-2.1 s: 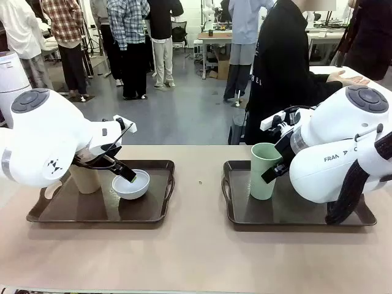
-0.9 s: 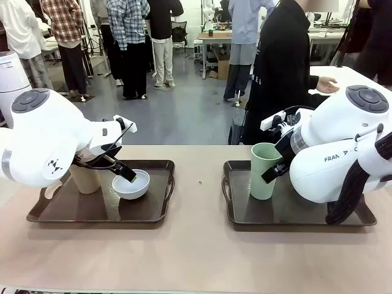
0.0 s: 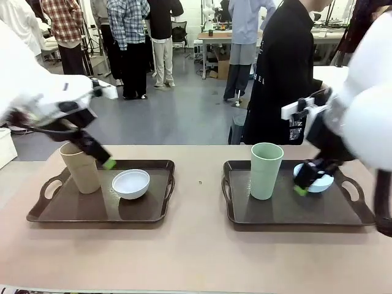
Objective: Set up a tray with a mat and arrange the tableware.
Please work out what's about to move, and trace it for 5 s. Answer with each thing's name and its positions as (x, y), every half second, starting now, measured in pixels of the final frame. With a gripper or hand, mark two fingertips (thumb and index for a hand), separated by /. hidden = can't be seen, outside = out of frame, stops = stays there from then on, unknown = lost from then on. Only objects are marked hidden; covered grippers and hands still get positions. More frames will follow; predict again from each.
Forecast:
teal cloth mat: hidden hidden (339, 79) (331, 81) (327, 82) (319, 89) (303, 98) (278, 108) (277, 121) (280, 127) (282, 127)
hand on the left: outside outside (354, 76)/(360, 80) (343, 77)/(347, 83) (333, 80)/(337, 86) (320, 84)/(321, 92) (296, 90)/(294, 98) (262, 97)/(257, 105) (260, 110)/(253, 118) (258, 117)/(254, 123) (257, 117)/(254, 122)
hand on the right: (331, 89)/(330, 96) (337, 92)/(338, 97) (341, 74)/(346, 78) (331, 70)/(335, 73) (325, 73)/(331, 75) (317, 78)/(322, 82) (304, 86)/(308, 91) (290, 96)/(294, 100) (296, 110)/(302, 117) (300, 117)/(307, 123) (302, 117)/(309, 122)
robot's left gripper: (107, 167)/(87, 151) (104, 167)/(84, 151) (70, 140)/(58, 143) (59, 113)/(57, 132) (33, 105)/(46, 136) (31, 98)/(42, 130) stops
robot's right gripper: (330, 176)/(302, 193) (332, 177)/(304, 193) (367, 174)/(346, 172) (355, 162)/(349, 144) (383, 147)/outside (376, 149)/(391, 116) stops

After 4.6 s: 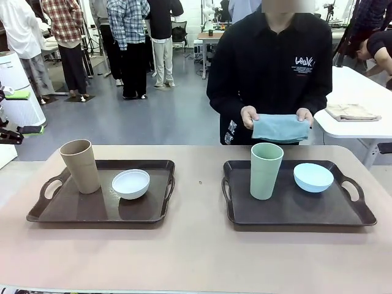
teal cloth mat: (281, 128) (282, 126) (284, 124) (275, 122) (271, 118) (271, 112) (274, 118) (272, 124) (271, 124) (269, 125) (265, 126)
hand on the left: (257, 118)/(254, 124) (258, 116)/(254, 122) (258, 114)/(255, 121) (251, 111)/(249, 118) (254, 115)/(252, 122) (264, 123)/(262, 129) (270, 107)/(269, 115) (272, 93)/(271, 102) (270, 93)/(269, 102) (269, 92)/(269, 98) (269, 92)/(267, 96)
hand on the right: (301, 119)/(307, 124) (303, 117)/(310, 122) (304, 115)/(312, 120) (296, 112)/(302, 118) (287, 103)/(293, 110) (278, 90)/(285, 97) (274, 90)/(280, 95) (274, 92)/(278, 97) (270, 91)/(275, 96) stops
robot's left gripper: (31, 99)/(42, 130) (30, 99)/(42, 130) (30, 99)/(42, 130) (49, 92)/(54, 117) (136, 87)/(124, 83) (130, 79)/(118, 78) (156, 91)/(146, 87) (201, 138)/(199, 132) (242, 156)/(242, 144) (246, 153)/(244, 142) (242, 168)/(239, 150)
robot's right gripper: (378, 149)/outside (378, 149)/outside (378, 149)/outside (383, 142)/(388, 116) outside/(380, 105) outside/(374, 113) (376, 131)/(346, 125) (358, 137)/(328, 135) (356, 140)/(326, 138) (356, 142)/(326, 139) (354, 149)/(325, 147)

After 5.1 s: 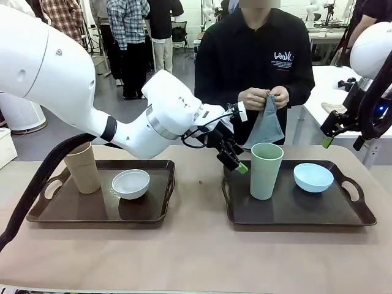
green cup: (265, 171) (265, 171) (265, 171) (266, 171) (268, 170) (270, 169) (272, 169) (272, 169) (270, 162) (266, 138) (263, 126)
light blue bowl: (314, 178) (314, 178) (314, 178) (314, 178) (314, 178) (314, 178) (314, 178) (312, 175) (311, 169) (328, 144) (343, 130)
teal cloth mat: (265, 127) (266, 124) (268, 121) (268, 115) (258, 101) (257, 96) (265, 99) (267, 98) (264, 96) (268, 94) (276, 125)
hand on the left: (269, 92)/(267, 96) (251, 93)/(249, 98) (233, 95)/(232, 100) (222, 86)/(220, 91) (240, 49)/(240, 53) (261, 42)/(262, 46) (272, 47)/(272, 52) (258, 49)/(261, 56) (229, 51)/(235, 59) (213, 48)/(220, 58) (219, 96)/(223, 105)
hand on the right: (271, 92)/(275, 98) (290, 94)/(295, 99) (309, 96)/(315, 101) (322, 99)/(329, 104) (303, 101)/(309, 107) (281, 77)/(285, 84) (276, 51)/(277, 57) (284, 54)/(281, 60) (303, 53)/(298, 58) (327, 44)/(323, 50) (345, 82)/(348, 89)
robot's left gripper: (245, 171)/(241, 153) (243, 173)/(239, 155) (248, 174)/(245, 159) (255, 181)/(255, 167) (264, 182)/(265, 166) (269, 183)/(271, 169) (274, 180)/(275, 176) (275, 179)/(276, 177) (270, 181)/(273, 166) (266, 154)/(264, 137) (266, 141)/(262, 120)
robot's right gripper: (354, 149)/(325, 147) (352, 156)/(323, 154) (349, 163)/(321, 162) (349, 169)/(322, 167) (344, 173)/(319, 172) (337, 176)/(316, 176) (325, 175)/(321, 175) (324, 177)/(322, 177) (322, 174)/(321, 174) (330, 144)/(329, 144) (357, 128)/(356, 128)

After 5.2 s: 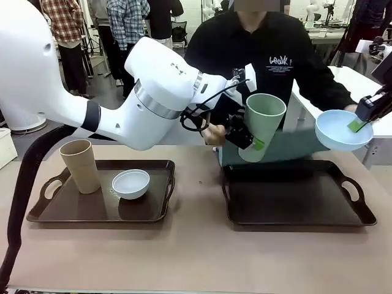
green cup: (262, 127) (265, 126) (265, 126) (265, 126) (265, 126) (265, 126) (265, 126) (265, 126) (266, 153) (265, 155) (263, 173)
light blue bowl: (344, 130) (344, 130) (344, 130) (344, 130) (344, 130) (344, 130) (344, 130) (344, 130) (331, 164) (329, 168) (323, 179)
teal cloth mat: (279, 146) (293, 167) (294, 179) (297, 192) (300, 205) stops
hand on the left: (223, 129)/(224, 138) (239, 156)/(243, 164) (235, 187)/(236, 194) (227, 180)/(226, 189) (219, 172)/(215, 183) (220, 159)/(217, 168) (221, 146)/(219, 153) (230, 131)/(228, 138) outside outside (241, 127)/(236, 134)
hand on the right: (352, 111)/(358, 118) (363, 165)/(361, 176) (374, 187)/(381, 192) (361, 180)/(372, 189) (348, 173)/(363, 186) (330, 158)/(340, 167) (311, 143)/(317, 149) (282, 127)/(278, 135) (279, 124)/(283, 129) (277, 124)/(281, 129) (268, 127)/(271, 130)
robot's left gripper: (262, 145)/(259, 125) (265, 145)/(262, 125) (265, 144)/(261, 125) (265, 144)/(261, 125) (265, 144)/(261, 125) (265, 144)/(261, 125) (265, 144)/(261, 125) (265, 144)/(261, 125) (266, 169)/(265, 149) (267, 173)/(266, 153) (264, 190)/(264, 171)
robot's right gripper: (353, 129)/(352, 129) (353, 130)/(352, 130) (353, 130)/(352, 130) (353, 130)/(352, 130) (353, 130)/(352, 130) (353, 130)/(352, 130) (353, 130)/(352, 130) (353, 130)/(352, 130) (341, 161)/(340, 161) (338, 166)/(337, 166) (331, 177)/(330, 177)

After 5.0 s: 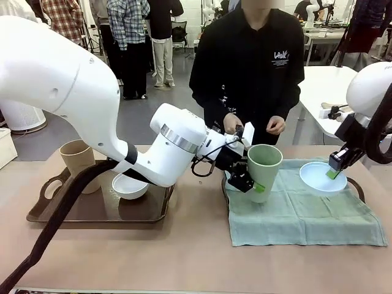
light blue bowl: (323, 179) (317, 188) (313, 188) stops
beige cloth mat: (350, 112) (350, 112) (350, 112) hidden hidden hidden (349, 110) (344, 97) (338, 89) (325, 97) (308, 105)
hand on the left: (241, 127)/(236, 134) (266, 132)/(263, 137) (293, 126)/(291, 130) outside outside outside (364, 112)/(368, 115) (355, 98)/(360, 103) (344, 87)/(348, 94) (324, 90)/(322, 97) (298, 96)/(296, 102)
hand on the right: (268, 127)/(271, 130) (281, 119)/(284, 121) (303, 109)/(307, 111) (312, 104)/(317, 106) (321, 100)/(327, 101) (332, 100)/(338, 102) (340, 99)/(346, 101) (336, 87)/(341, 90) (331, 78)/(336, 82) (324, 85)/(329, 90) (310, 94)/(316, 99)
robot's left gripper: (264, 190)/(264, 171) (268, 189)/(269, 170) (269, 189)/(269, 170) (267, 191)/(267, 170) (254, 194)/(252, 174) (221, 181)/(211, 165) (153, 157)/(135, 137) (153, 147)/(132, 128) (154, 150)/(133, 131) (145, 143)/(123, 134) (31, 118)/(35, 133)
robot's right gripper: (331, 177)/(330, 177) (324, 184)/(323, 185) (320, 185)/(319, 185) (324, 182)/(316, 186) (331, 168)/(319, 174) (355, 154)/(335, 163) (390, 150)/(361, 161) outside/(366, 161) outside/(365, 161) outside/(369, 162) outside/(389, 170)

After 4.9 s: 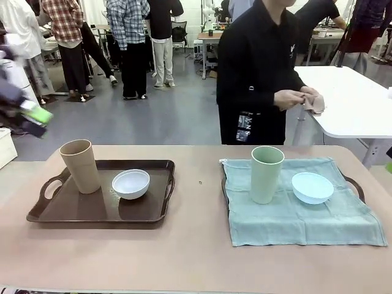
beige cloth mat: (313, 103) (288, 110) (268, 109) (233, 105) (187, 102) (153, 106) (139, 114) (130, 119) (122, 124) stops
hand on the left: (304, 95)/(303, 101) (273, 98)/(271, 105) (250, 95)/(247, 102) (220, 91)/(216, 96) (176, 88)/(172, 93) (145, 91)/(142, 97) (127, 97)/(124, 102) (114, 104)/(110, 109) (100, 111)/(96, 116) stops
hand on the right: (314, 93)/(320, 97) (296, 99)/(301, 104) (282, 101)/(287, 108) (246, 99)/(250, 106) (198, 99)/(201, 105) (165, 103)/(165, 111) (154, 110)/(156, 117) (147, 113)/(151, 120) (141, 116)/(146, 122) stops
robot's left gripper: (56, 124)/(52, 136) (10, 117)/(21, 133) (3, 107)/(20, 129) outside/(6, 150) (7, 110)/(15, 144) (15, 112)/(20, 146) stops
robot's right gripper: outside/(389, 170) (377, 164)/(354, 155) (374, 161)/(364, 145) outside (389, 168)/outside (386, 168)/outside stops

